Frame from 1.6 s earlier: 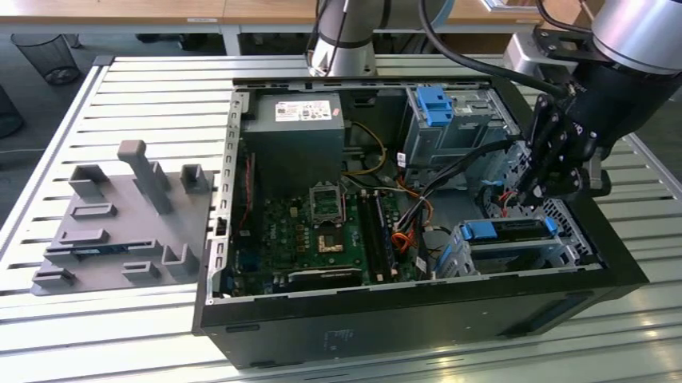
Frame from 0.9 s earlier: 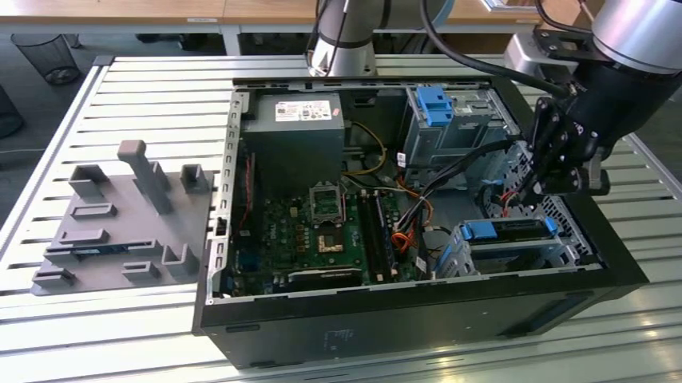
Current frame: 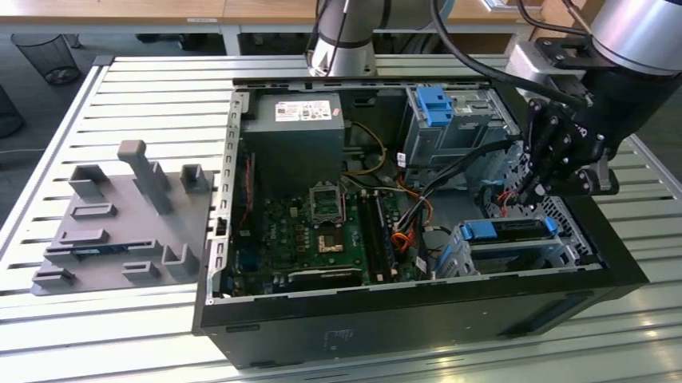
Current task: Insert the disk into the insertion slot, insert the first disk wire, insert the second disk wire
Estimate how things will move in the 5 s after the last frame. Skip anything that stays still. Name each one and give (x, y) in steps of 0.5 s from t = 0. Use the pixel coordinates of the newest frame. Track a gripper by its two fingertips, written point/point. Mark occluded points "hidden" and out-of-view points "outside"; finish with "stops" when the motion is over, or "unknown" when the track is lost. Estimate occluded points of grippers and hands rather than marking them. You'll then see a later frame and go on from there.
gripper: (526, 195)/(529, 200) (526, 195)/(529, 200) (526, 196)/(529, 201) (528, 199)/(531, 204) (529, 202)/(532, 206) (527, 204)/(531, 209) (527, 206)/(530, 210) (527, 207)/(530, 212) stops

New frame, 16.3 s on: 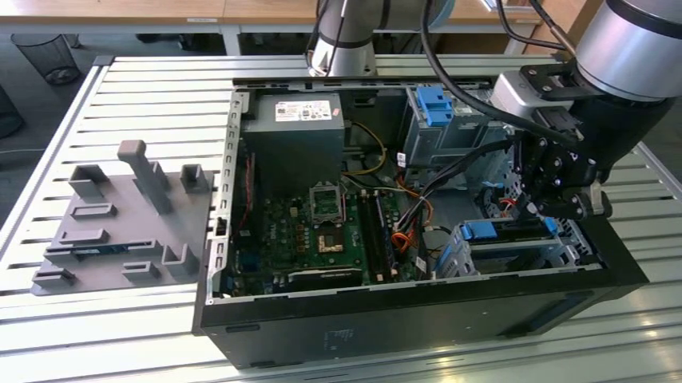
gripper: (522, 215)/(522, 216) (515, 215)/(515, 215) (512, 209)/(512, 209) (508, 204)/(508, 204) (505, 202)/(505, 202) (502, 196)/(502, 196) (499, 190)/(499, 191) (496, 186)/(496, 187) (494, 184)/(496, 189) stops

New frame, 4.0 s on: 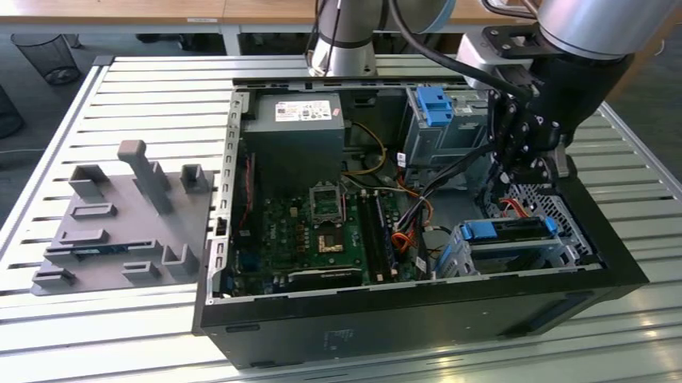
gripper: (494, 184)/(496, 189) (492, 183)/(495, 189) (490, 182)/(495, 192) (490, 184)/(495, 194) (489, 187)/(495, 197) (490, 190)/(495, 200) (490, 193)/(496, 203) (493, 197)/(494, 200) (492, 193)/(494, 196) stops

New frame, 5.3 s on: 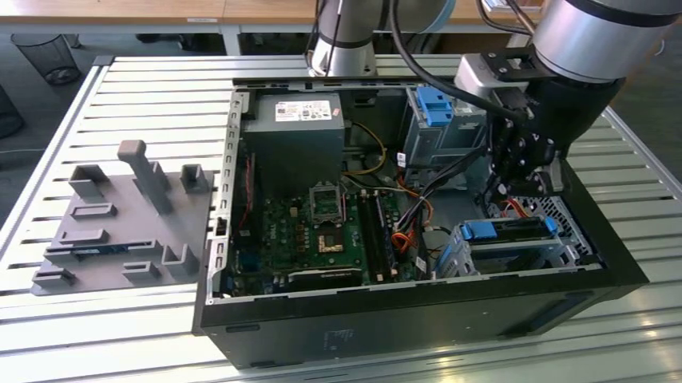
gripper: (492, 194)/(494, 197) (494, 198)/(495, 201) (494, 199)/(496, 202) (493, 197)/(495, 201) (494, 200)/(495, 203) (496, 205)/(498, 209) (498, 208)/(499, 212) stops

